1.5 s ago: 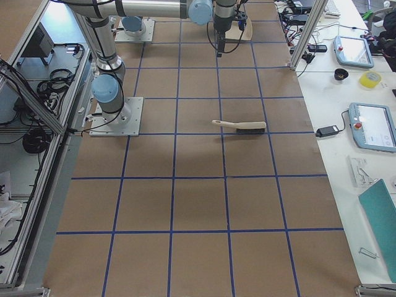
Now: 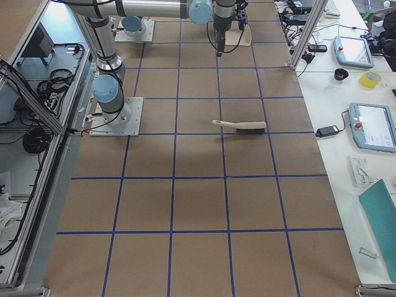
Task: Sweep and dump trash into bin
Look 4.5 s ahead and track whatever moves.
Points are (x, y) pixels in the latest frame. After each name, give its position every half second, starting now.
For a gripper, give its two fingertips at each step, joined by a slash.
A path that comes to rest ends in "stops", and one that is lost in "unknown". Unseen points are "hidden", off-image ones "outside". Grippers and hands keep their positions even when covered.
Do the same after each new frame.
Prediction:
robot's left gripper: (231, 14)/(235, 15) (230, 14)/(235, 15) (230, 12)/(238, 13) (231, 2)/(243, 2) outside outside outside outside outside outside

